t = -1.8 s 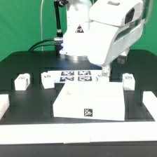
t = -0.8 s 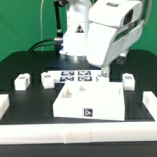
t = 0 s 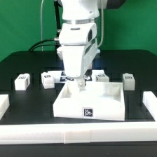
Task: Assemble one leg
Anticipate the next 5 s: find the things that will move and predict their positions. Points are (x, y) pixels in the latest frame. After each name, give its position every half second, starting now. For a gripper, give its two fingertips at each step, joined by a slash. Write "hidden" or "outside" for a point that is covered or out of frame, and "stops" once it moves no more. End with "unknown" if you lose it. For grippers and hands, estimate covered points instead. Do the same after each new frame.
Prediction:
white square tabletop: (91, 102) (91, 102) (91, 102) (91, 102) (91, 101) (91, 101) (98, 105) (108, 109) (115, 110) stops
robot gripper: (82, 89)/(88, 75) (82, 90)/(87, 76) (82, 94)/(85, 80) (85, 95)/(86, 81) (85, 92)/(86, 84) (85, 90)/(86, 86) (90, 94)/(90, 90) (97, 98)/(97, 94) (103, 100)/(102, 94) (103, 102)/(101, 88) (103, 94)/(101, 81)

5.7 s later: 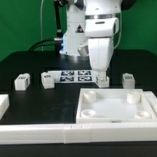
white table leg with tags: (129, 82) (129, 82) (129, 82) (129, 82) (129, 82) (129, 82) (129, 82) (130, 82) (130, 82) (130, 82) (129, 65)
robot gripper: (103, 84)/(102, 71) (100, 82)/(113, 73) (99, 80)/(125, 75) (110, 77)/(139, 74) (112, 76)/(140, 74) (112, 76)/(139, 74) (117, 80)/(140, 78) (120, 81)/(137, 80) (124, 83)/(135, 82) (124, 83)/(135, 82) (122, 64)/(134, 63)

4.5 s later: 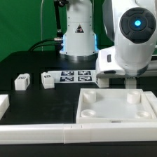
white table leg with tags: (130, 82) (129, 65) (130, 59) (128, 60) (130, 54) (132, 59) (138, 69) (140, 73) (144, 83) (143, 87) (142, 88)
robot gripper: (124, 83)/(135, 82) (122, 64)/(134, 63) (123, 57)/(136, 56) (121, 61)/(135, 59) (122, 58)/(137, 56) (124, 63)/(139, 61) (128, 74)/(145, 71) (130, 77)/(147, 75) (134, 88)/(153, 85) (133, 92)/(151, 89) (132, 94)/(151, 91)

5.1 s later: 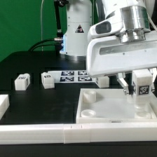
white table leg with tags: (142, 88) (143, 96) (141, 99) (140, 98) (140, 98) (140, 98) (140, 98) (140, 98) (140, 98) (141, 98) (143, 98)
robot gripper: (132, 94)/(151, 91) (134, 102)/(153, 99) (132, 104)/(150, 102) (126, 106)/(151, 102) (123, 106)/(153, 102) (124, 97)/(155, 93) (126, 92)/(156, 88) (124, 91)/(156, 87) (129, 93)/(156, 89) (132, 92)/(151, 91) (136, 91)/(151, 93)

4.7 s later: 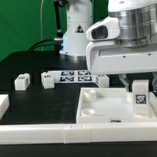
white square tabletop: (115, 109) (117, 110) stops
white table leg with tags: (141, 98) (145, 99) (148, 99) stops
robot gripper: (131, 92)/(150, 91) (139, 91)/(152, 95) (141, 90)/(155, 97) (135, 91)/(156, 97) (134, 96)/(156, 94) (139, 97)/(156, 93) (140, 96)/(156, 96) (140, 95)/(156, 98) (143, 93)/(155, 100) (138, 92)/(156, 100) (135, 96)/(156, 98)

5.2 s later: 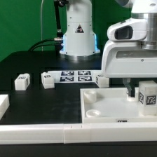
robot gripper: (134, 97)/(156, 96) (137, 98)/(156, 95) (141, 97)/(156, 97) (139, 96)/(156, 99) (144, 94)/(153, 101) (140, 93)/(156, 102) (132, 94)/(156, 99) (136, 98)/(156, 95) (143, 98)/(156, 95) (142, 98)/(156, 97) (139, 95)/(156, 101)

